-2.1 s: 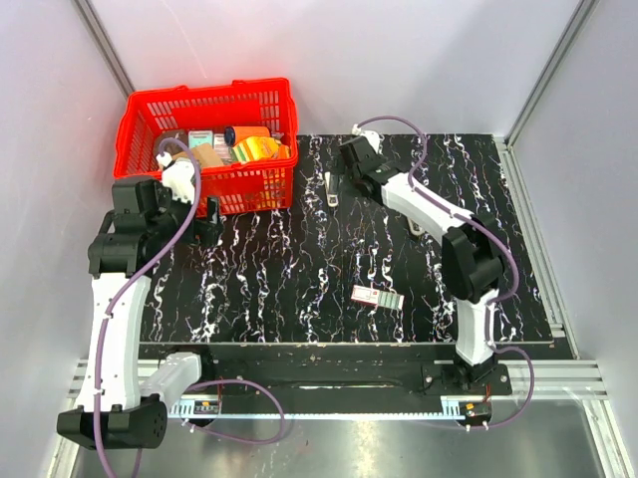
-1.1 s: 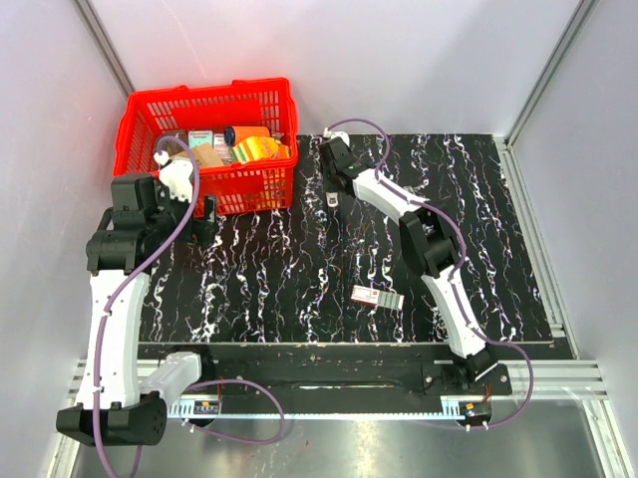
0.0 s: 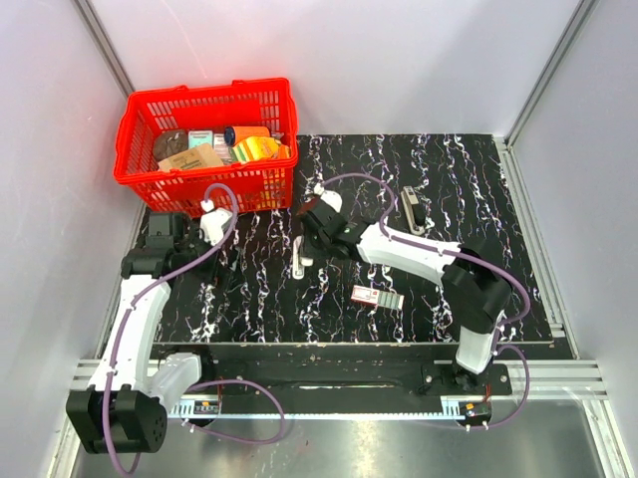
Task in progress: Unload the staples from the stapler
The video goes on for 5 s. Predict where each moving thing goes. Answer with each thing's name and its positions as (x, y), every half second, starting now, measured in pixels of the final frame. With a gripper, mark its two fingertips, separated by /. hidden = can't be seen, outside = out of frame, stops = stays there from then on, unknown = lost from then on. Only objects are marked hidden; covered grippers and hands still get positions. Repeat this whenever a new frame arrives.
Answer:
small white stapler: (300, 258) (273, 262) (268, 259) (264, 256) (263, 257) (262, 264) (263, 273) (261, 275) (260, 273) stops
left gripper: (237, 251)/(233, 287) (239, 257)/(231, 286) (252, 256)/(239, 286) (256, 255)/(239, 288) (256, 253)/(237, 286) (256, 254)/(243, 278) (254, 258)/(251, 274) (249, 261)/(250, 273) (248, 263)/(249, 276) (248, 258)/(243, 277) (236, 238)/(227, 271)
right gripper: (304, 248)/(310, 259) (286, 253)/(290, 264) (278, 252)/(284, 264) (272, 252)/(279, 264) (266, 255)/(275, 266) (267, 263)/(277, 274) (280, 272)/(285, 284) (275, 273)/(283, 285) (274, 269)/(283, 281) (273, 262)/(283, 272) (275, 261)/(286, 265)

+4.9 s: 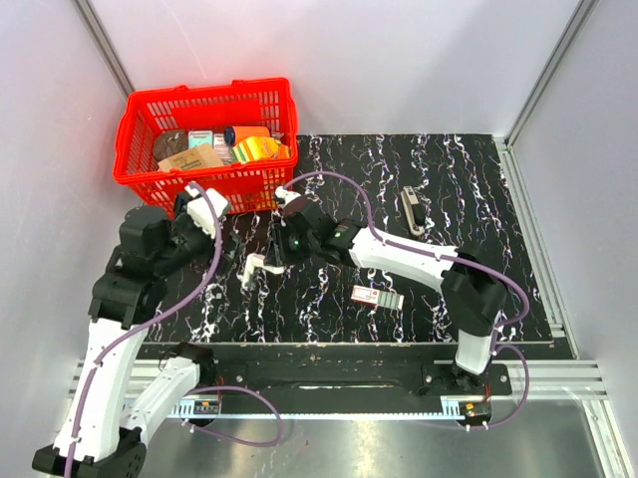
small white stapler: (256, 269) (271, 269) (271, 278) (260, 273) stops
beige and black stapler: (413, 211) (413, 211) (413, 211) (413, 211) (413, 211) (413, 211) (413, 211) (412, 212) (397, 219) (362, 235) (322, 258)
left gripper: (237, 239)/(227, 271) (231, 235)/(227, 270) (231, 235)/(229, 272) (234, 242)/(228, 277) (234, 245)/(228, 279) (236, 242)/(229, 276) (238, 242)/(230, 278) (237, 242)/(230, 279) (246, 248)/(236, 281) (263, 255)/(248, 285) (281, 254)/(266, 286)
right gripper: (274, 261)/(284, 266) (279, 262)/(292, 263) (263, 275)/(278, 273) (251, 272)/(267, 270) (254, 267)/(278, 264) (361, 174)/(385, 185) (394, 198)/(418, 203) (400, 210)/(419, 212) (390, 217)/(405, 220) (362, 231)/(373, 237) (325, 250)/(335, 258)

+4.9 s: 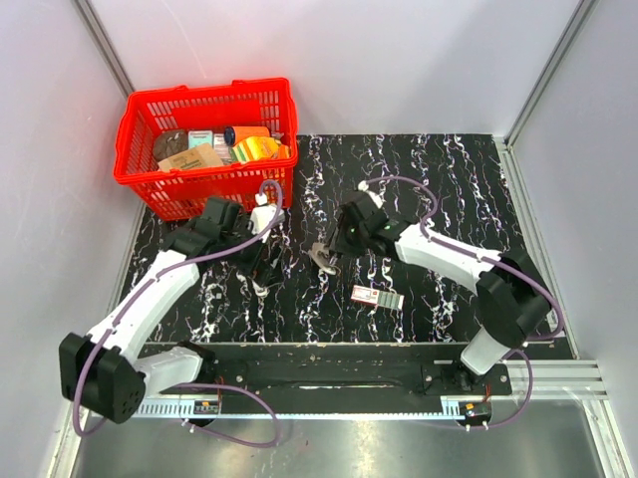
beige and black stapler: (325, 258) (315, 257) (318, 268) (320, 270) (319, 269) (308, 245) (314, 247) (311, 237) (313, 233) (317, 227) (314, 223)
left gripper: (280, 254)/(265, 286) (284, 254)/(268, 286) (272, 265)/(255, 294) (269, 267)/(250, 296) (267, 269)/(248, 298) (274, 262)/(257, 291) (290, 255)/(274, 284) (301, 247)/(288, 275) (306, 242)/(295, 266) (312, 226)/(304, 246) (303, 222)/(304, 236)
right gripper: (328, 249)/(337, 258) (317, 252)/(328, 258) (314, 268)/(328, 268) (313, 271)/(330, 270) (312, 271)/(328, 269) (306, 250)/(319, 254) (314, 252)/(325, 261) (310, 250)/(321, 260) (311, 254)/(321, 264) (315, 253)/(327, 262) (329, 252)/(336, 262)

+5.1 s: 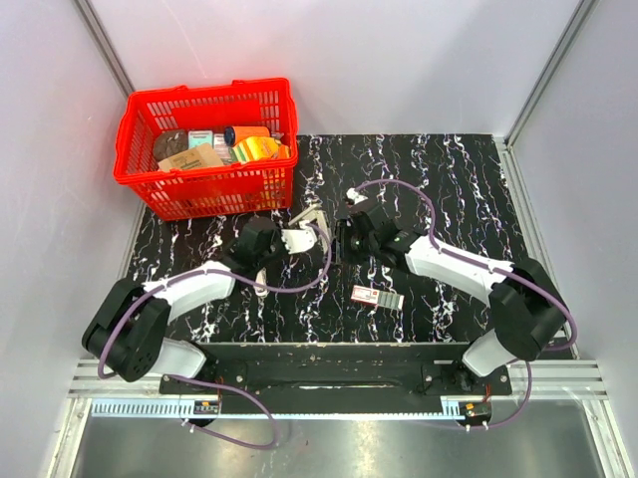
beige and black stapler: (312, 222) (316, 228) (313, 234) (312, 235) (312, 235) (312, 235) (309, 243) (306, 253) (310, 246) (334, 245) (332, 254)
left gripper: (298, 223)/(302, 235) (287, 231)/(295, 241) (276, 243)/(292, 257) (297, 230)/(304, 246) (297, 219)/(294, 235) (275, 209)/(269, 225) (261, 210)/(255, 226) (254, 214)/(248, 230) (253, 215)/(247, 231) stops
right gripper: (334, 251)/(339, 263) (341, 253)/(347, 265) (361, 235)/(370, 246) (364, 229)/(375, 241) (347, 223)/(358, 235) (323, 223)/(336, 235) (306, 238)/(323, 244) (299, 254)/(315, 254) (303, 248)/(318, 246) (327, 254)/(340, 252) (319, 289)/(331, 295)

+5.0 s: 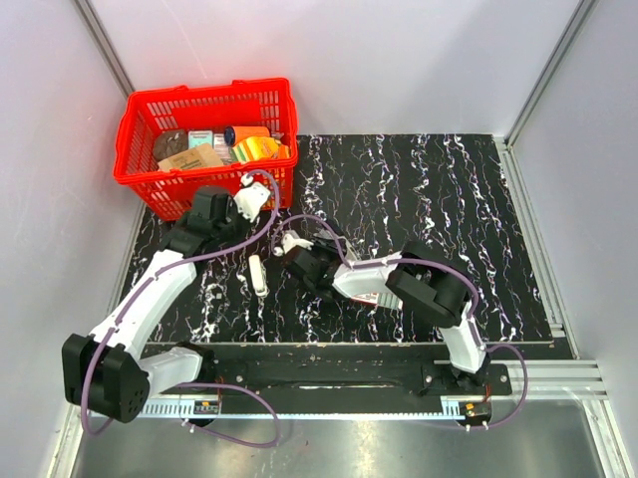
beige and black stapler: (332, 255) (332, 255) (332, 255) (332, 255) (332, 255) (332, 255) (332, 255) (315, 258) (320, 257) (323, 238) (312, 228)
small grey staple strip: hidden hidden hidden (298, 270) (298, 270) (298, 270) (298, 270) (278, 261) stops
left gripper: (250, 218)/(244, 234) (246, 221)/(240, 237) (257, 222)/(250, 239) (301, 216)/(287, 237) (331, 233)/(322, 244) (331, 236)/(321, 247) (331, 235)/(322, 244) (327, 236)/(320, 239) (329, 234)/(322, 237) (325, 217)/(316, 220) (314, 211)/(304, 215)
right gripper: (318, 292)/(330, 298) (310, 295)/(324, 300) (317, 278)/(331, 284) (353, 221)/(369, 229) (368, 226)/(384, 234) (364, 226)/(381, 234) (361, 232)/(378, 239) (361, 232)/(378, 239) (360, 233)/(377, 240) (349, 227)/(366, 237) (337, 226)/(355, 238)

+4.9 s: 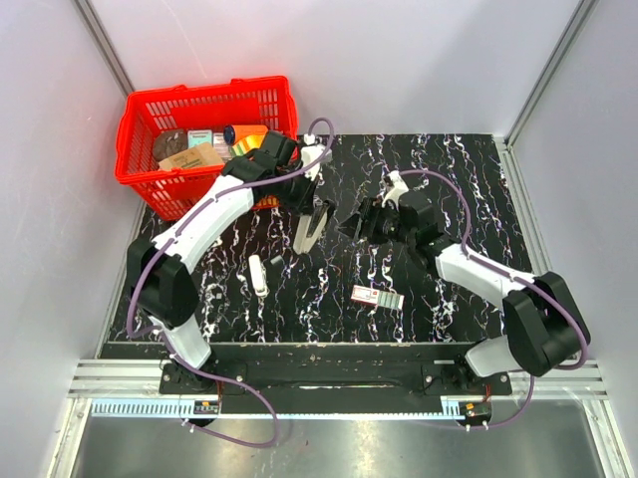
beige and black stapler: (313, 227) (307, 234) (300, 246) (298, 250) (298, 254) (298, 256) (301, 259) (309, 268) (323, 302) (315, 297) (303, 283)
left gripper: (315, 210)/(305, 214) (307, 217)/(297, 222) (303, 231)/(293, 239) (305, 237)/(294, 246) (306, 239)/(295, 248) (305, 239)/(295, 248) (300, 233)/(288, 243) (289, 220)/(275, 233) (282, 216)/(266, 231) (306, 247)/(290, 270) (300, 249)/(292, 260)
right gripper: (338, 227)/(356, 239) (329, 219)/(351, 233) (327, 221)/(350, 234) (323, 234)/(348, 247) (313, 242)/(329, 255) (307, 247)/(320, 258) (310, 251)/(322, 261) (320, 260)/(328, 270) (319, 276)/(327, 284) (314, 266)/(321, 276) (308, 240)/(311, 254)

